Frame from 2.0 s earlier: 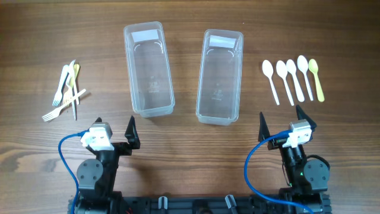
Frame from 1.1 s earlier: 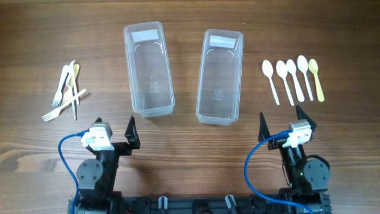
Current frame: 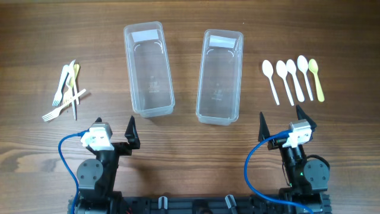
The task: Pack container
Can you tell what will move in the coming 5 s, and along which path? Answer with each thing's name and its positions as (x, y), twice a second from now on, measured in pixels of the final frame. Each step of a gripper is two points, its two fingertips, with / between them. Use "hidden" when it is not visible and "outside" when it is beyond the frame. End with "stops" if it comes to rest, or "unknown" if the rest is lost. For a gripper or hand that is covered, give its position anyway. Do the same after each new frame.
white plastic spoon: (271, 79) (271, 79) (271, 79) (271, 79) (271, 79) (271, 79) (271, 79) (273, 76) (278, 68) (261, 62) (219, 86)
robot's right gripper: (262, 113)/(295, 106) (256, 115)/(288, 105) (274, 66)/(311, 60) (271, 69)/(283, 66) (263, 81)/(281, 75) (266, 82)/(280, 79) (264, 82)/(276, 79) (267, 83)/(270, 82) (271, 83)/(271, 83) (247, 60)/(248, 60) (214, 71)/(240, 68)

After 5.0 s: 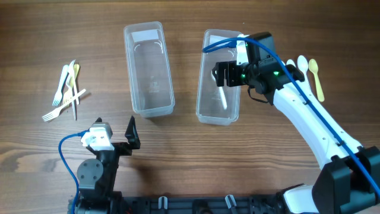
white plastic spoon: hidden (284, 80) (284, 80) (284, 80) (284, 80) (284, 80) (282, 83) (278, 54) (232, 65) (223, 77) (223, 77)
robot's right gripper: (214, 71)/(240, 68) (286, 66)/(305, 66) (281, 80)/(292, 78) (283, 81)/(293, 80) (281, 82)/(291, 80) (279, 86)/(288, 84) (281, 86)/(282, 86) (283, 59)/(284, 59) (222, 68)/(223, 68) (221, 70)/(248, 66) (289, 72)/(310, 73)

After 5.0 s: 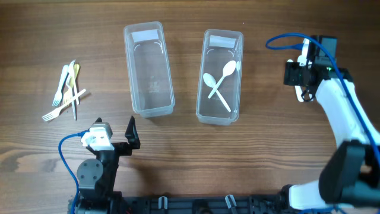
white wide-handled plastic spoon: (295, 79) (295, 79) (294, 79) (289, 73) (270, 59) (219, 78) (205, 96) stops
robot's right gripper: (289, 72)/(310, 73) (283, 78)/(300, 77) (286, 73)/(291, 73) (286, 77)/(286, 77) (264, 50)/(264, 50) (215, 66)/(225, 65) (294, 49)/(309, 50) (313, 66)/(327, 66) (299, 81)/(309, 81) (299, 76)/(311, 76) (300, 77)/(305, 77)

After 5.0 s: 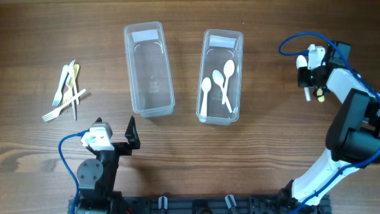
white plastic spoon: (303, 74) (298, 55) (235, 40) (212, 65) (213, 73) stops
yellow plastic spoon: (316, 79) (316, 79) hidden (316, 79) (316, 79) (316, 79) (313, 78) (303, 75) stops
robot's right gripper: (300, 77)/(305, 77) (296, 52)/(297, 52) (226, 43)/(226, 43) (230, 47)/(248, 43) (336, 61)/(360, 64) (310, 78)/(327, 78) (311, 78)/(312, 78) (304, 42)/(304, 42) (297, 60)/(319, 64) (294, 66)/(308, 69) (296, 68)/(305, 69)

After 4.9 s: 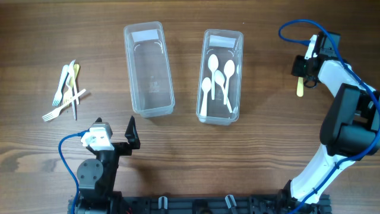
yellow plastic spoon: (301, 75) (301, 75) (302, 74) (304, 75) (307, 73) (308, 73) (308, 73) (308, 73) (306, 72) (297, 54) (253, 54)
robot's right gripper: (296, 68)/(304, 69) (298, 68)/(300, 69) (301, 65)/(302, 65) (293, 76)/(306, 80) (302, 84)/(303, 85) (296, 83)/(303, 86) (306, 62)/(326, 65) (298, 72)/(314, 73) (303, 72)/(304, 72) (309, 50)/(311, 50) (230, 54)/(232, 54)

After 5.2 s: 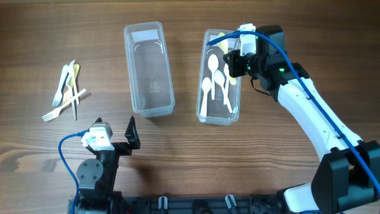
yellow plastic spoon: (227, 58) (223, 76) (224, 80) stops
robot's left gripper: (101, 118)/(132, 117) (101, 118)/(132, 117) (101, 118)/(132, 117) (106, 114)/(136, 116) (63, 82)/(104, 76) (70, 70)/(106, 64) (55, 88)/(87, 83) (69, 79)/(91, 78) (73, 85)/(97, 87) (72, 81)/(90, 85) (79, 91)/(94, 93)
robot's right gripper: (226, 57)/(227, 56) (223, 54)/(241, 51) (315, 49)/(351, 56) stops

